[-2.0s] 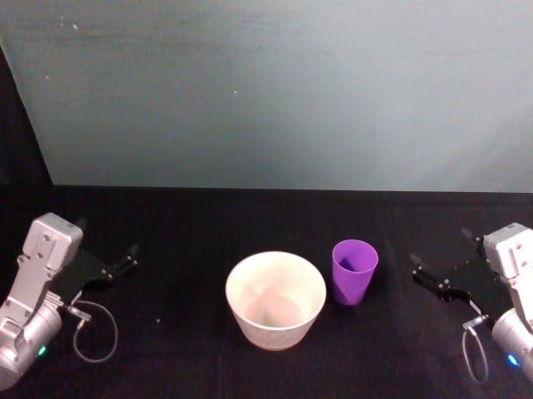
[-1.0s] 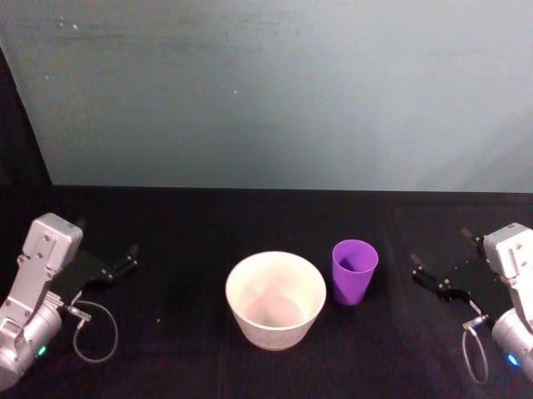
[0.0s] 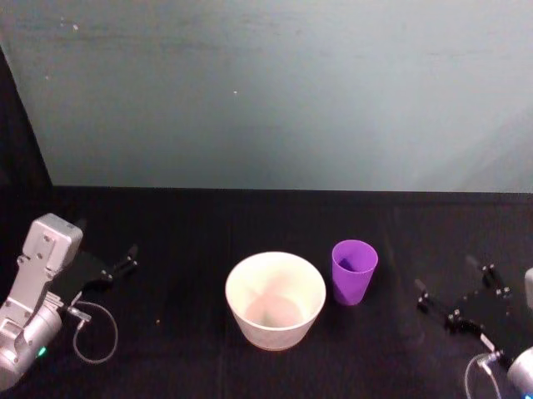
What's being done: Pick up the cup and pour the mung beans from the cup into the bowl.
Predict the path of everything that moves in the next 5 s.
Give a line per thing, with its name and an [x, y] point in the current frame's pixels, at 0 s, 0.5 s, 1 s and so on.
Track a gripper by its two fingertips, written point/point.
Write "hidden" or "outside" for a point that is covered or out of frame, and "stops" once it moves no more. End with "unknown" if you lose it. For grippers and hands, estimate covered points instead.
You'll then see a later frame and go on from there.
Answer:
purple cup: [354, 272] [354, 272] [354, 272] [350, 269] [351, 268] [351, 268] [350, 268] [350, 268] [356, 249] [366, 224] [377, 199]
right gripper: [417, 283]/[469, 259] [375, 306]/[420, 283] [351, 292]/[393, 267] [332, 283]/[376, 259] [332, 273]/[375, 249] [331, 271]/[373, 247] [334, 268]/[368, 248] [336, 267]/[366, 249] [342, 247]/[374, 232] [353, 221]/[385, 204] [363, 196]/[396, 176]

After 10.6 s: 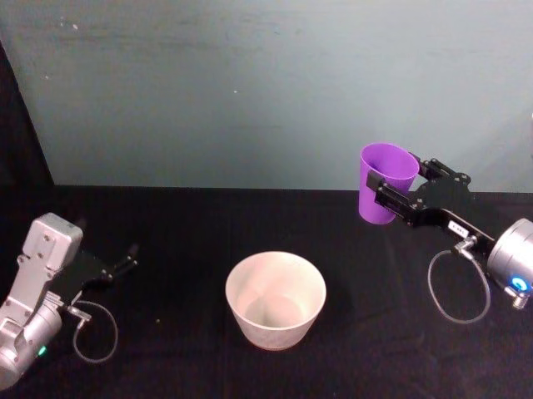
purple cup: [386, 182] [386, 182] [386, 182] [386, 182] [365, 191] [345, 200] [329, 209] [328, 221] [331, 232] [335, 239] [332, 241]
mung beans: hidden hidden hidden hidden hidden hidden [335, 217] [333, 228] [333, 240] [332, 248] [326, 253]
right gripper: [371, 178]/[406, 156] [371, 178]/[406, 156] [371, 178]/[406, 156] [371, 178]/[406, 156] [349, 193]/[383, 167] [328, 208]/[361, 178] [312, 224]/[341, 189] [312, 240]/[328, 202] [316, 255]/[322, 214] [320, 263]/[322, 224] [319, 267]/[316, 231]

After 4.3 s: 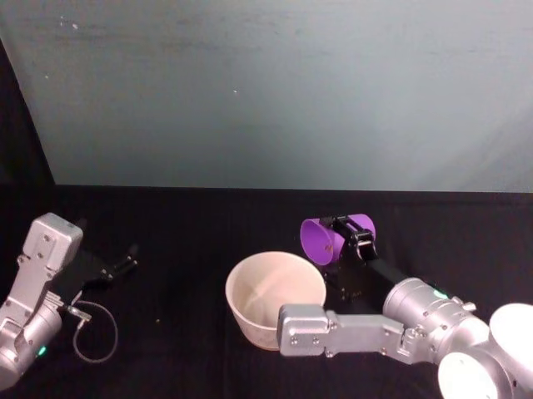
purple cup: [336, 238] [333, 241] [331, 241] [330, 242] [328, 240] [327, 238] [327, 237] [329, 234] [341, 235] [360, 237] [379, 240]
mung beans: [335, 246] [328, 252] [322, 256] [310, 266] [297, 281] [284, 296] [274, 308] stops
right gripper: [321, 261]/[325, 221] [319, 267]/[317, 229] [319, 267]/[313, 233] [319, 267]/[309, 236] [319, 266]/[307, 236] [320, 265]/[305, 235] [320, 264]/[303, 235] [321, 262]/[304, 234] [331, 258]/[326, 231] [348, 252]/[360, 226] [364, 246]/[395, 220]

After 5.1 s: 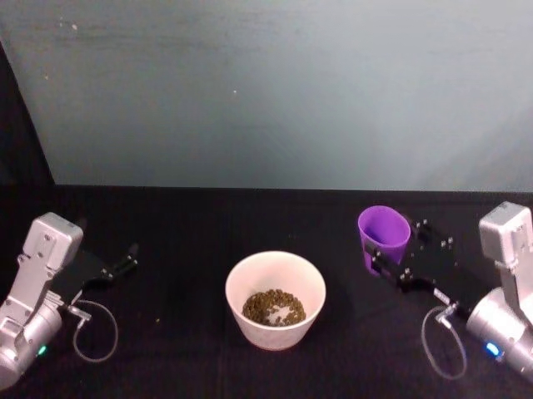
purple cup: [383, 240] [370, 249] [361, 252] [357, 256] [356, 262] [358, 265] [358, 271] stops
right gripper: [367, 245]/[402, 219] [356, 251]/[390, 231] [346, 252]/[380, 235] [343, 255]/[375, 238] [341, 261]/[373, 245] [344, 264]/[376, 248] [340, 267]/[382, 248] [339, 268]/[383, 248] [349, 236]/[397, 217] [404, 224]/[461, 214] [432, 228]/[491, 217]

